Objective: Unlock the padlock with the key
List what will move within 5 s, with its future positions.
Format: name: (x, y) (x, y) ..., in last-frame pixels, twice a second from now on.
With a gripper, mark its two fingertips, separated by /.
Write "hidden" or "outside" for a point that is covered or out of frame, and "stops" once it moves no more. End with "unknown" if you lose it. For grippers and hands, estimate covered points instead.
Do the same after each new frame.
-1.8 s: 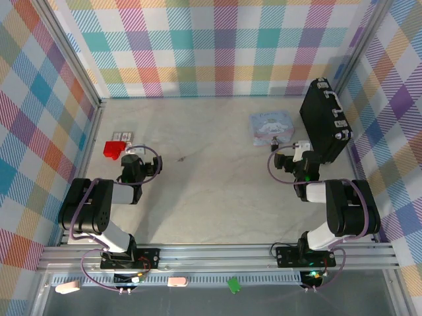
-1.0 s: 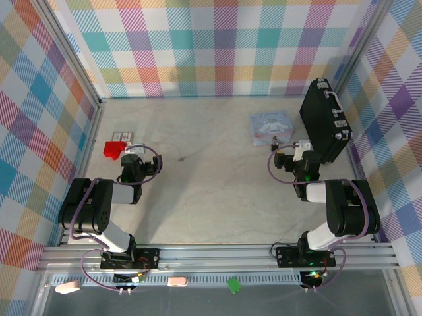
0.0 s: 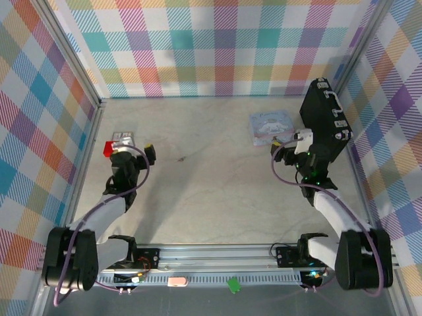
small silver key: (181, 159) (181, 159) (181, 159) (181, 159) (181, 159) (181, 159) (181, 159) (180, 163) (185, 165) (198, 158) (210, 150)
robot's left gripper: (123, 150)/(147, 146) (104, 171)/(125, 154) (128, 184)/(146, 171) (125, 192)/(143, 179) (127, 192)/(145, 181) (127, 192)/(146, 182) (128, 192)/(147, 182) (129, 192)/(147, 182) (135, 191)/(153, 181) (161, 177)/(174, 169) (183, 162)/(196, 164)
robot's right gripper: (276, 143)/(298, 140) (281, 138)/(301, 143) (223, 149)/(241, 146) (190, 151)/(205, 152) (180, 151)/(192, 155) (180, 156)/(189, 159) (181, 158)/(186, 160) (180, 160)/(180, 160) (188, 165)/(188, 165) (206, 156)/(206, 156) (213, 145)/(213, 145)

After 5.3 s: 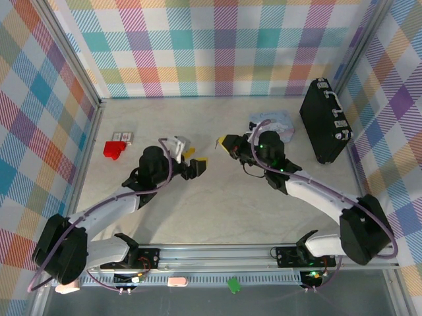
robot's left gripper: (195, 150)/(207, 159) (214, 150)/(219, 160) (217, 150)/(222, 158) (219, 151)/(221, 157) (220, 153)/(221, 156) (218, 151)/(220, 153) (217, 152)/(217, 152) (209, 141)/(209, 141) (204, 145)/(204, 145) (208, 149)/(208, 149) (212, 149)/(212, 149)
robot's right gripper: (220, 140)/(220, 140) (226, 142)/(226, 142) (220, 145)/(220, 145) (219, 145)/(220, 145) (220, 145)/(220, 145) (219, 145)/(219, 145) (219, 146)/(220, 147) (244, 136)/(247, 142) (227, 151)/(229, 157) (221, 152)/(222, 158) (220, 152)/(221, 157)

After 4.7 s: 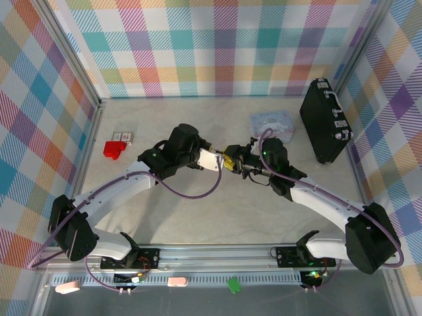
small silver key: (218, 151) (218, 152) (218, 154) (216, 155) (222, 154) (224, 149) (216, 145) (210, 143) (208, 143) (209, 135) (214, 139)
robot's left gripper: (210, 148)/(210, 148) (212, 149)/(212, 149) (213, 152)/(213, 152) (212, 154)/(212, 154) (205, 142)/(208, 151) (191, 133)/(197, 132) (200, 141)/(203, 137) (205, 139)/(207, 135) (208, 139)/(208, 138) (208, 131)/(208, 131) (212, 134)/(212, 134)
robot's right gripper: (220, 153)/(221, 158) (220, 152)/(221, 156) (220, 153)/(221, 156) (219, 155)/(219, 156) (226, 154)/(226, 154) (226, 149)/(226, 149) (218, 145)/(218, 145) (211, 144)/(211, 144) (211, 143)/(211, 143) (215, 143)/(217, 145) (217, 140)/(218, 141)

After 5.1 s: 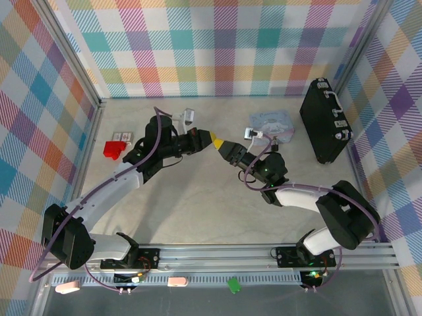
small silver key: (216, 141) (214, 140) (214, 140) (216, 141) (238, 146) (296, 145) (310, 157) (312, 161) (313, 163) (299, 166) (268, 168)
light blue cartoon tin box: (271, 128) (271, 128) (271, 128) (271, 128) (271, 128) (271, 128) (271, 128) (271, 128) (271, 128) (262, 132) (235, 141)
robot's left gripper: (215, 137)/(215, 137) (214, 136)/(214, 136) (214, 136)/(214, 136) (214, 136)/(215, 136) (192, 131)/(199, 127) (243, 150)/(251, 148) (267, 150)/(275, 149) (270, 145)/(279, 145) (269, 146)/(276, 146) (265, 149)/(266, 149) (225, 158)/(226, 158)
robot's right gripper: (215, 141)/(216, 141) (214, 141)/(214, 141) (213, 142)/(214, 142) (216, 143)/(216, 143) (240, 149)/(240, 149) (295, 147)/(296, 147) (309, 160)/(310, 160) (312, 166)/(312, 166) (312, 167)/(312, 167) (304, 168)/(304, 168) (267, 172)/(267, 172)

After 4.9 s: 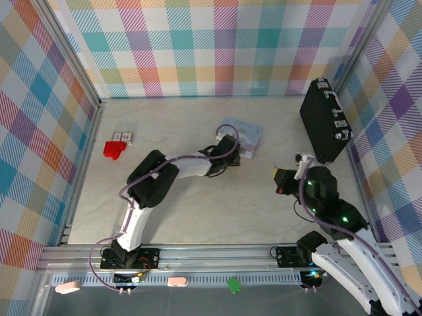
small silver key: (275, 167) (239, 172) (220, 179) (221, 174) (221, 174) (222, 172) (228, 171) (233, 178) (230, 181) (227, 184) (226, 184)
light blue cartoon tin box: (239, 138) (216, 153) (211, 163) (201, 163) (201, 163) (201, 162) (202, 162) (207, 160) (208, 163) stops
robot's left gripper: (233, 155)/(235, 155) (211, 173)/(212, 173) (206, 186)/(208, 186) (200, 188)/(204, 189) (201, 186)/(206, 186) (205, 181)/(207, 181) (204, 183)/(205, 183) (210, 181)/(212, 181) (216, 184)/(218, 184) (209, 187)/(213, 186) (201, 186)/(207, 184)
robot's right gripper: (276, 170)/(276, 170) (241, 176)/(241, 176) (223, 182)/(223, 182) (224, 177)/(224, 177) (224, 176)/(224, 176) (224, 175)/(224, 175) (228, 172)/(229, 172) (236, 184)/(236, 184) (230, 188)/(230, 188) stops

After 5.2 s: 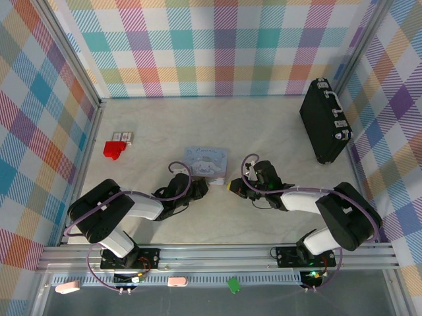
small silver key: (226, 184) (218, 187) (217, 189) (219, 189) (221, 187) (221, 185) (221, 182) (223, 177) stops
small black padlock: (204, 183) (204, 185) (212, 188) (213, 184) (213, 180) (214, 178) (215, 175) stops
light blue cartoon tin box: (206, 166) (206, 167) (210, 167) (209, 163) (209, 160) (208, 158) (208, 156) stops
robot's left gripper: (201, 186)/(205, 184) (203, 185)/(205, 185) (210, 186)/(212, 185) (212, 182)/(213, 181) (212, 178)/(213, 177) (212, 176)/(213, 175) (213, 173)/(214, 172) stops
robot's right gripper: (228, 188)/(228, 188) (220, 190)/(220, 190) (220, 192)/(220, 192) (222, 190)/(222, 191) (223, 190)/(223, 190) (222, 186)/(222, 186) (222, 185)/(222, 185) (225, 180)/(225, 180) stops

